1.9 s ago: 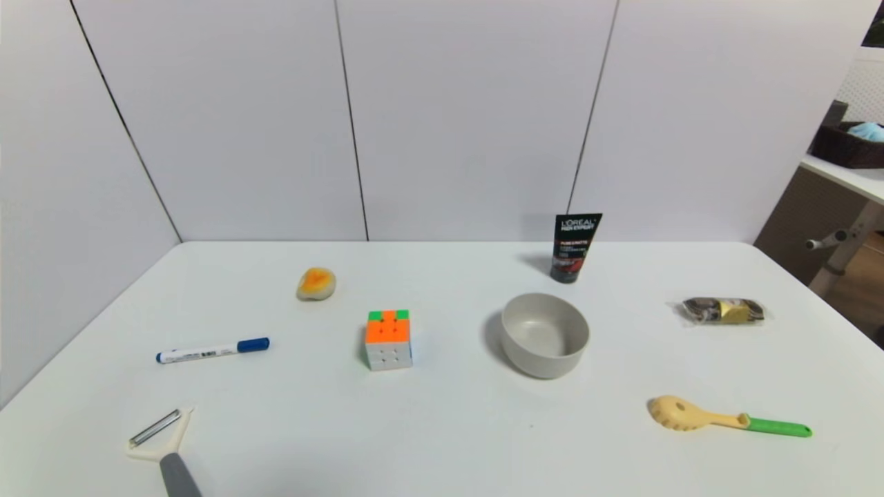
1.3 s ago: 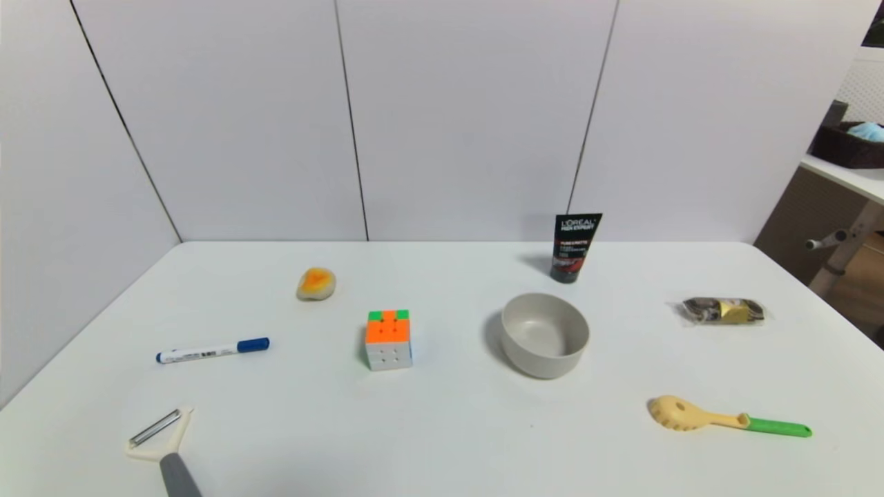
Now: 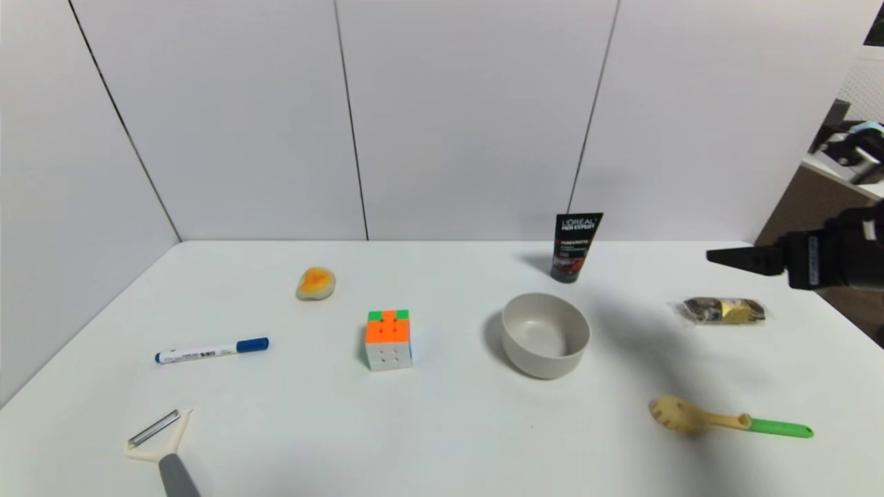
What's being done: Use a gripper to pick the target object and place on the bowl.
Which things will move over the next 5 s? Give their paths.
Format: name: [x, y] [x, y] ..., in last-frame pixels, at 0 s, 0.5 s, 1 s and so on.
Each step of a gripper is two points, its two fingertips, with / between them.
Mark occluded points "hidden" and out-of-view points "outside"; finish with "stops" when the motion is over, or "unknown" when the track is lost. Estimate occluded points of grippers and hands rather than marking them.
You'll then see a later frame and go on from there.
black L'Oreal face wash tube: [573, 246] [573, 246] [573, 246] [573, 246] [573, 246] [573, 246] [573, 246] [574, 246] [575, 246] [584, 241] [604, 232]
robot's right gripper: [710, 262]/[774, 252] [644, 241]/[667, 225] [643, 242]/[649, 217] [615, 249]/[620, 222] [590, 254]/[593, 228] [567, 259]/[569, 231] [553, 263]/[557, 237] [554, 258]/[556, 243] [556, 251]/[557, 246] [562, 246]/[562, 241] [583, 239]/[583, 234]

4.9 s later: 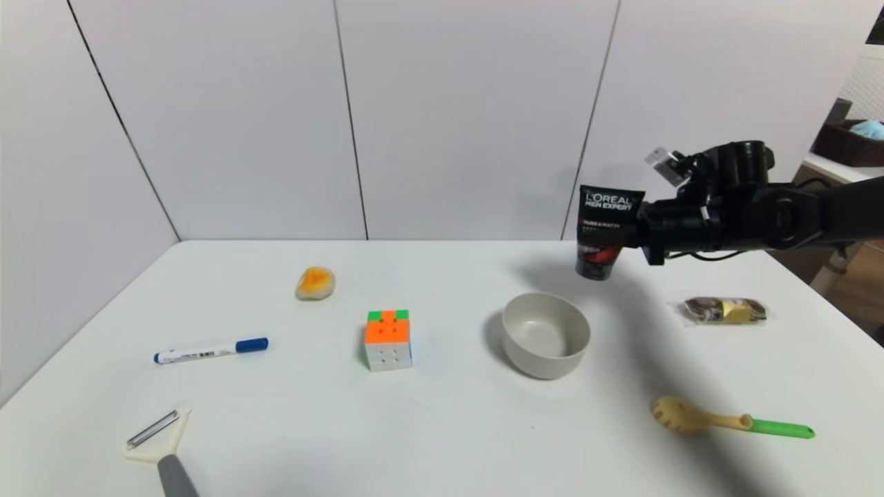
black L'Oreal face wash tube: [604, 229] [606, 249] [581, 257] [570, 272] [558, 288] [554, 295] [550, 302] stops
robot's right gripper: [581, 237]/[581, 232] [578, 259]/[576, 252] [554, 268]/[553, 259] [536, 289]/[535, 280] [532, 299]/[531, 290] [532, 308]/[530, 298] [533, 321]/[528, 290] [557, 314]/[549, 272] [689, 318]/[674, 264] [814, 415]/[844, 344] [874, 452]/outside

